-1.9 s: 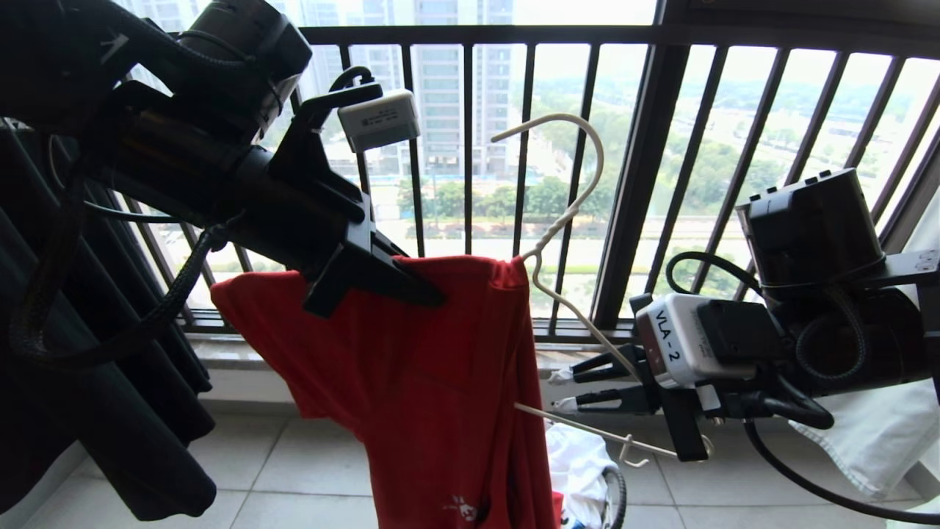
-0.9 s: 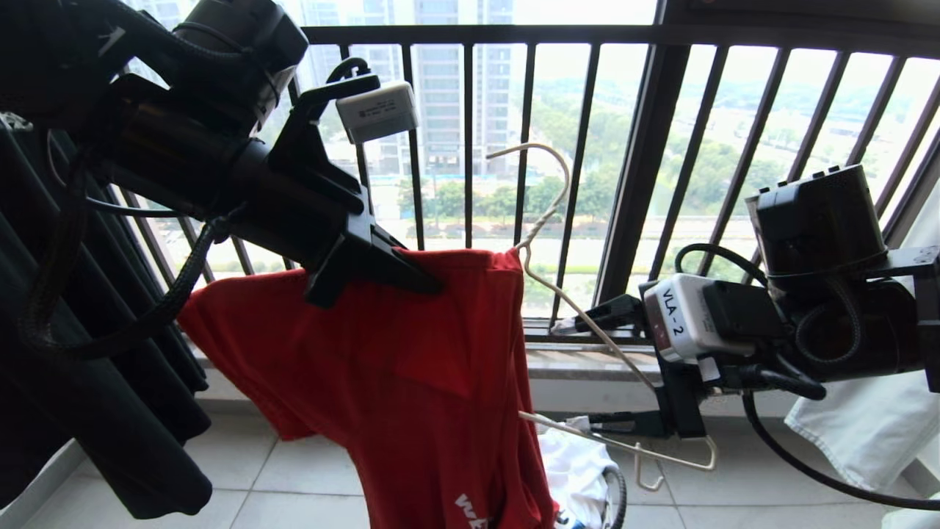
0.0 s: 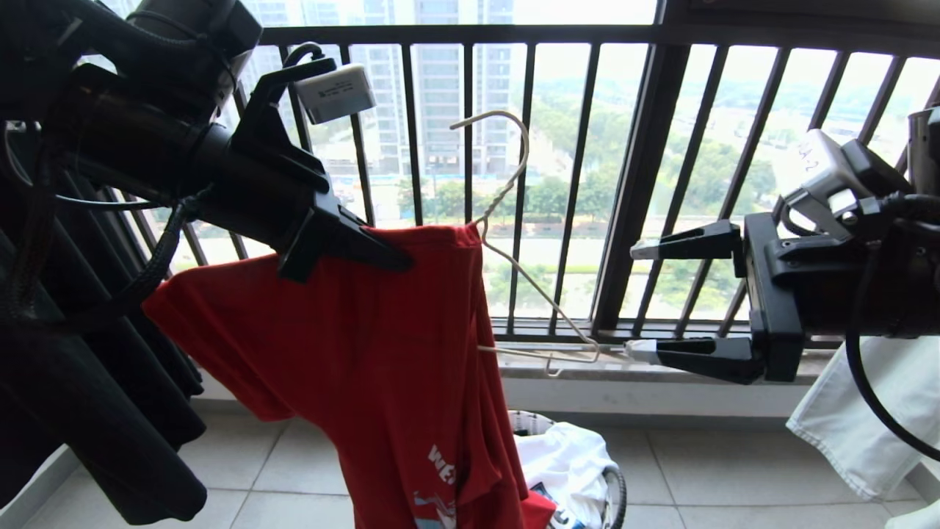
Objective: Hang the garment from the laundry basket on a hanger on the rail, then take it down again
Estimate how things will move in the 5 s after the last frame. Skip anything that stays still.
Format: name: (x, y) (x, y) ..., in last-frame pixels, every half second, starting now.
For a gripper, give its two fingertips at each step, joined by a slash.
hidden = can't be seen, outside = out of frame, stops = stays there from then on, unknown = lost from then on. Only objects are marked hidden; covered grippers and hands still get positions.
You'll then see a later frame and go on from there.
red t-shirt: (367, 360) (384, 334) (401, 324) (380, 330) (371, 331) (367, 329) (361, 327) (360, 323) (370, 312) (382, 313) (390, 317)
white wire hanger: (463, 279) (459, 220) (462, 203) (447, 208) (442, 207) (440, 203) (436, 196) (433, 187) (436, 174) (439, 174) (443, 178)
robot's left gripper: (408, 253)/(410, 258) (409, 204)/(413, 206) (421, 205)/(425, 206) (405, 217)/(410, 217) (399, 209)/(403, 208) (398, 206)/(402, 205) (391, 198)/(396, 197) (389, 188)/(393, 187) (394, 174)/(399, 173) (399, 182)/(404, 180) (399, 182)/(403, 181)
robot's right gripper: (630, 342)/(639, 249) (669, 319)/(676, 285) (637, 315)/(637, 314) (563, 351)/(563, 350) (527, 378)/(537, 375) (486, 366)/(518, 376) (482, 382)/(524, 394) (467, 392)/(513, 402) (500, 393)/(501, 394) (513, 368)/(514, 368) (552, 322)/(553, 322)

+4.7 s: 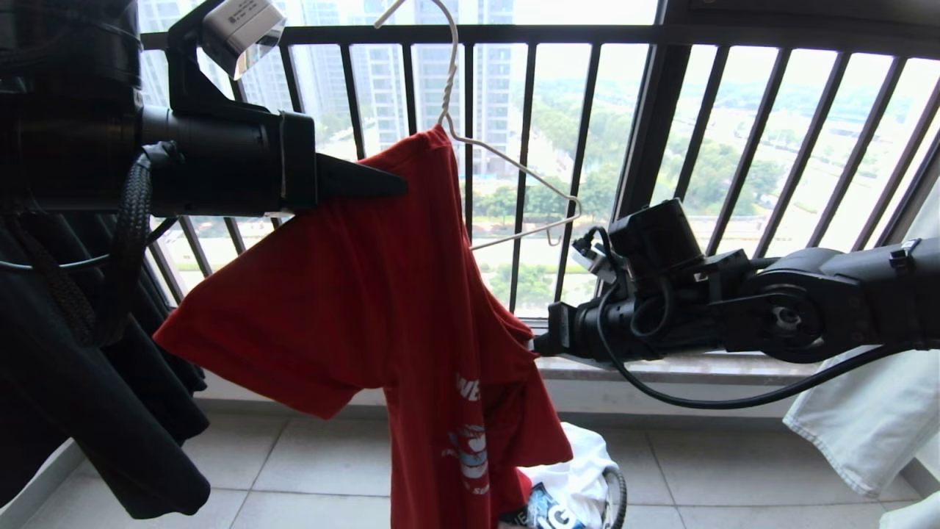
red t-shirt: (388, 316) (391, 318) (394, 319) (400, 322) (412, 325) (432, 327) (454, 325) (467, 331) (481, 337) (494, 339) (506, 339)
white wire hanger: (441, 176) (445, 179) (449, 182) (454, 185) (461, 190) (469, 197) (478, 202) (484, 217) (489, 232) (498, 237) (512, 231)
robot's left gripper: (400, 183)/(404, 181) (399, 182)/(403, 180) (407, 187)/(411, 186) (410, 189)/(415, 188) (419, 198)/(424, 196) (425, 205)/(430, 204) (439, 209)/(443, 208) (448, 228)/(453, 227) (452, 234)/(456, 233) (461, 247)/(465, 246) (483, 235)/(487, 234)
robot's right gripper: (528, 349)/(529, 349) (565, 307)/(566, 307) (561, 288)/(562, 288) (578, 275)/(579, 276) (591, 262)/(592, 262) (606, 246)/(607, 247) (617, 234)/(618, 234) (621, 227)/(622, 228) (629, 224)/(630, 225) (634, 219)/(635, 219) (634, 217)/(635, 218)

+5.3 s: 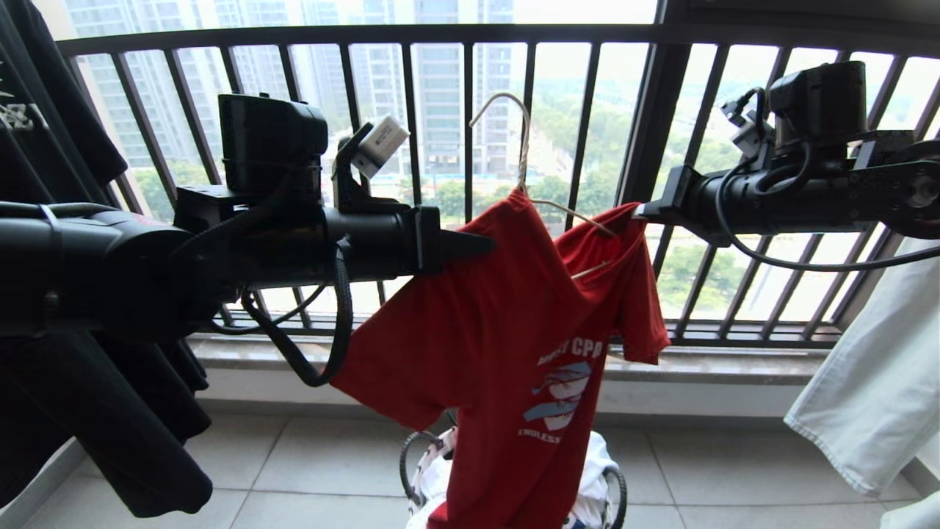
red t-shirt: (511, 344) (510, 357) (515, 360) (519, 361) (525, 359) (537, 357) (545, 348) (550, 347) (548, 347) (545, 343) (548, 334)
white wire hanger: (515, 234) (528, 254) (537, 254) (545, 254) (551, 252) (559, 250) (564, 241) (568, 247) (573, 241) (570, 234) (568, 220)
robot's left gripper: (490, 242)/(494, 242) (504, 262)/(508, 262) (513, 265)/(518, 265) (523, 273)/(528, 273) (524, 268)/(529, 268) (531, 264)/(535, 263) (539, 256)/(543, 255) (542, 264)/(547, 263) (550, 262)/(555, 262) (550, 256)/(555, 256) (548, 242)/(552, 241)
robot's right gripper: (637, 213)/(638, 214) (635, 212)/(636, 213) (642, 210)/(643, 210) (643, 204)/(644, 203) (639, 204)/(640, 204) (633, 190)/(634, 189) (622, 195)/(623, 194) (619, 180)/(620, 179) (600, 169)/(601, 167) (588, 171)/(595, 162) (575, 186)/(614, 137)

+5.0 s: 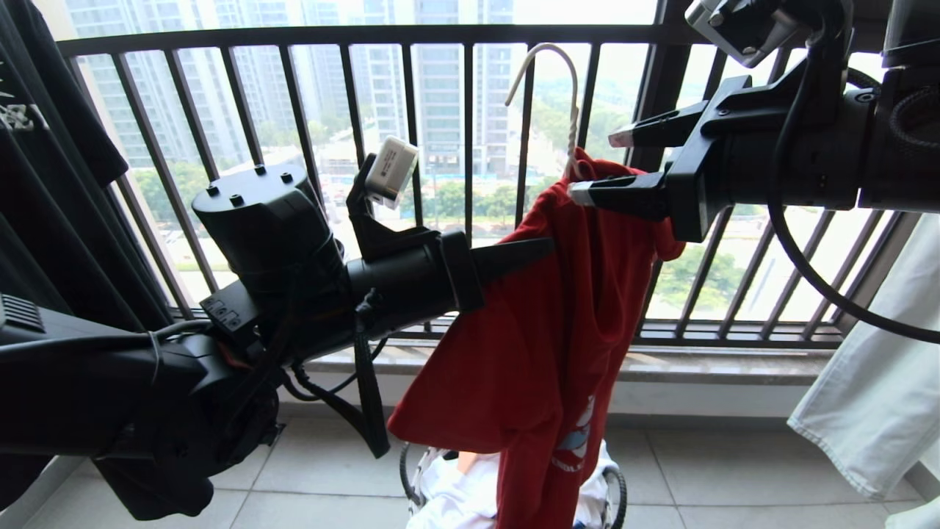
red t-shirt: (548, 334) (536, 322) (523, 310) (521, 312) (529, 331) (537, 349) (543, 370) (539, 369) (538, 369) (547, 375) (561, 384)
white wire hanger: (568, 220) (558, 205) (548, 190) (545, 185) (562, 207) (577, 231) (592, 266) (591, 265) (590, 263) (594, 275) (598, 292)
robot's left gripper: (548, 242)/(552, 241) (540, 229)/(544, 227) (528, 204)/(532, 201) (523, 211)/(526, 208) (538, 240)/(542, 237) (545, 256)/(549, 254) (545, 287)/(548, 286) (542, 286)/(544, 285) (541, 284)/(544, 283) (534, 281)/(537, 280) (519, 269)/(522, 269)
robot's right gripper: (575, 186)/(614, 137) (590, 200)/(643, 129) (627, 207)/(668, 146) (685, 236)/(686, 234) (717, 243)/(718, 242) (733, 244)/(734, 242) (721, 243)/(743, 187) (697, 284)/(716, 187) (667, 310)/(679, 199) (644, 325)/(644, 223) (643, 309)/(642, 295)

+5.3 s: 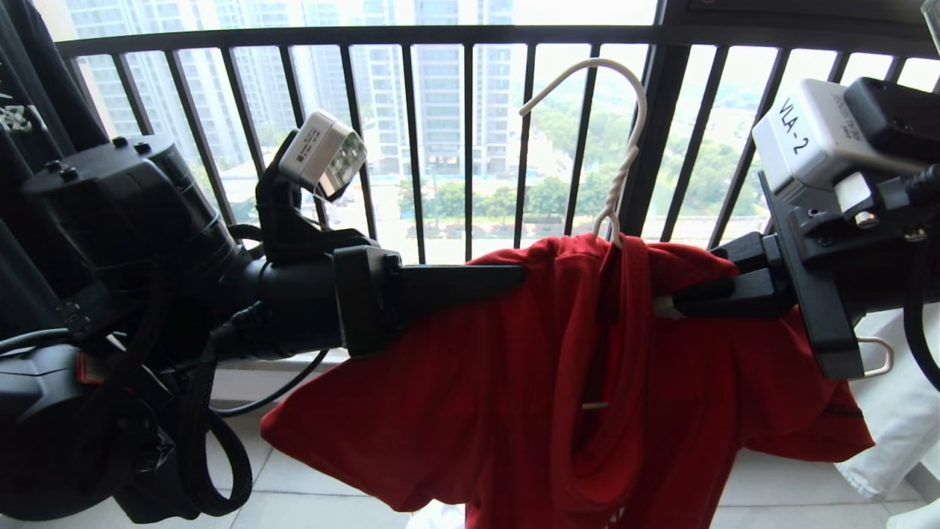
red t-shirt: (570, 389) (607, 388) (648, 389) (685, 389) (670, 375) (675, 356) (675, 328) (682, 312) (696, 304) (706, 294) (708, 287)
white wire hanger: (601, 303) (601, 307) (600, 314) (600, 319) (607, 291) (621, 259) (637, 214) (649, 189) (663, 176) (679, 160) (687, 150)
robot's left gripper: (516, 265)/(518, 266) (517, 245)/(519, 244) (508, 250)/(527, 247) (467, 216)/(488, 204) (448, 204)/(465, 190) (439, 190)/(440, 189) (430, 180)/(431, 179) (422, 175)/(423, 174) (427, 165)/(428, 163) (445, 225)/(447, 224) (501, 288)/(503, 287)
robot's right gripper: (640, 310)/(638, 299) (643, 307)/(641, 295) (643, 309)/(641, 298) (642, 306)/(641, 295) (651, 278)/(651, 268) (664, 246)/(664, 237) (675, 197)/(677, 189) (682, 188)/(684, 180) (702, 167)/(705, 160) (713, 160)/(717, 153) (727, 143)/(730, 136)

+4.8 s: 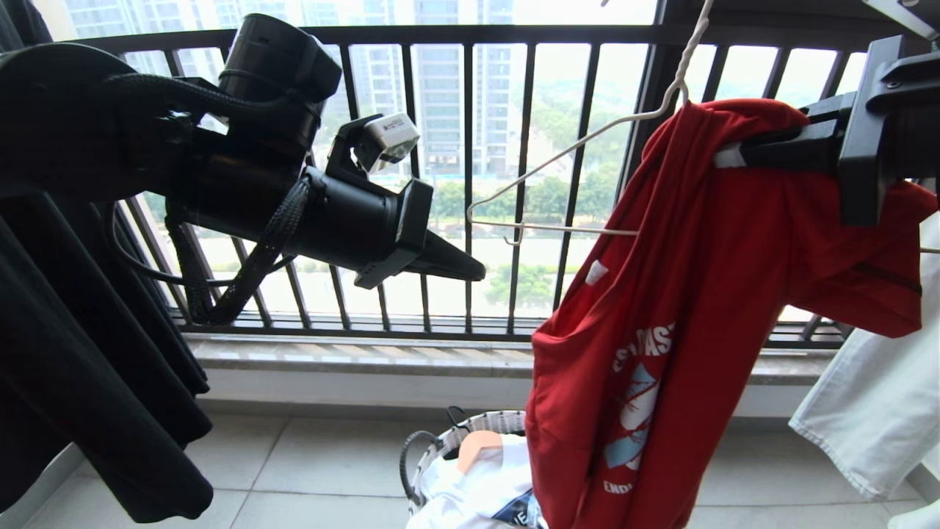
red t-shirt: (707, 289) (711, 284) (703, 284) (699, 285) (705, 278) (704, 278) (696, 278) (689, 277) (682, 276) (673, 287) (644, 320)
white wire hanger: (686, 153) (688, 145) (674, 147) (669, 146) (670, 137) (671, 133) (691, 129) (702, 132) (701, 141) (697, 159) (673, 213)
robot's left gripper: (483, 270)/(486, 269) (506, 296)/(525, 290) (516, 317)/(567, 312) (509, 325)/(572, 325) (498, 340)/(564, 349) (500, 338)/(556, 347) (518, 330)/(521, 331) (479, 288)/(483, 287) (454, 262)/(458, 261) (447, 249)/(450, 248) (440, 242)/(443, 241)
robot's right gripper: (719, 149)/(722, 142) (731, 140)/(734, 133) (711, 141)/(715, 134) (703, 144)/(707, 136) (708, 130)/(712, 122) (711, 124)/(714, 116) (726, 119)/(730, 112) (747, 115)/(751, 109) (742, 128)/(746, 121) (735, 141)/(739, 135) (703, 194)/(706, 187)

